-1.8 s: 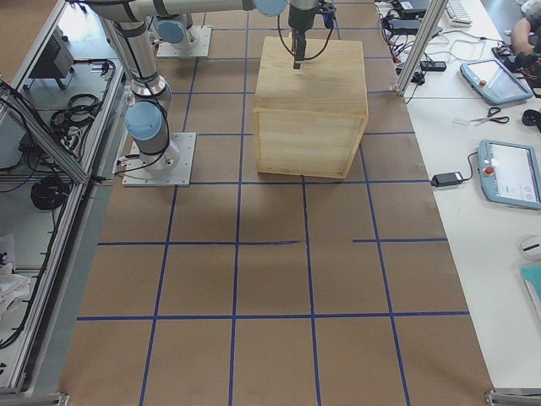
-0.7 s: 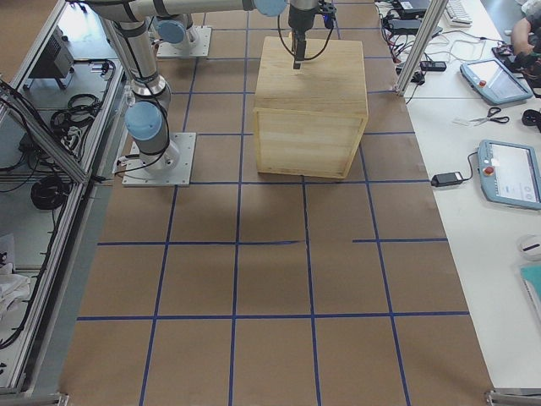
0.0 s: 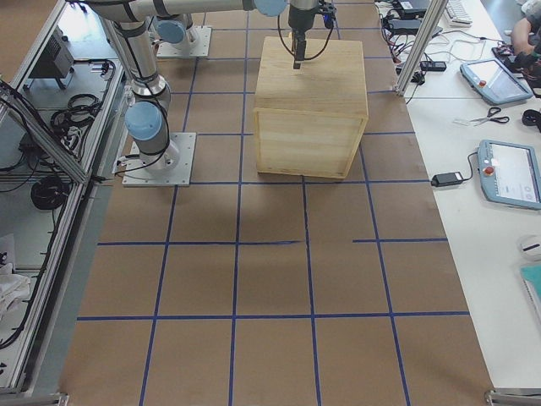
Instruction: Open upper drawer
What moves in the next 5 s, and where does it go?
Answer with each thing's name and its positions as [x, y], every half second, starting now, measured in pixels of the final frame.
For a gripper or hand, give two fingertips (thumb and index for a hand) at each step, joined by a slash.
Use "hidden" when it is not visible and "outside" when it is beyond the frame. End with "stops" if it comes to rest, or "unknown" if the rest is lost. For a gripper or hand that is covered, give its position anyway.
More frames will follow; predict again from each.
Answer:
robot's left gripper: outside [293, 15]/[295, 22] [301, 37]/[305, 41] [301, 47]/[306, 50] [302, 51]/[307, 55] [303, 52]/[307, 56] [304, 54]/[307, 58] [303, 54]/[306, 60] [304, 52]/[306, 59] [305, 50]/[305, 57] [305, 44]/[306, 51]

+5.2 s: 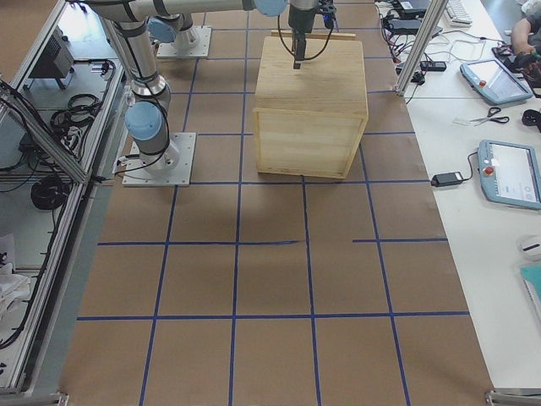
wooden upper drawer: [313, 59] [313, 54] [313, 49] [314, 44] stops
human hand: [527, 52]/[523, 56] [527, 52]/[523, 56] [527, 52]/[523, 56] [527, 52]/[523, 56] [527, 52]/[523, 56] [527, 52]/[523, 56] [527, 52]/[523, 56] [527, 52]/[523, 56] [527, 52]/[523, 56] [525, 45]/[520, 46] [522, 37]/[516, 35]
robot's left gripper: [306, 43]/[306, 50] [306, 38]/[305, 45] [305, 33]/[305, 40] [306, 30]/[306, 37] [304, 29]/[304, 36] [303, 26]/[304, 34] [302, 24]/[302, 32] [298, 14]/[298, 21] outside outside outside

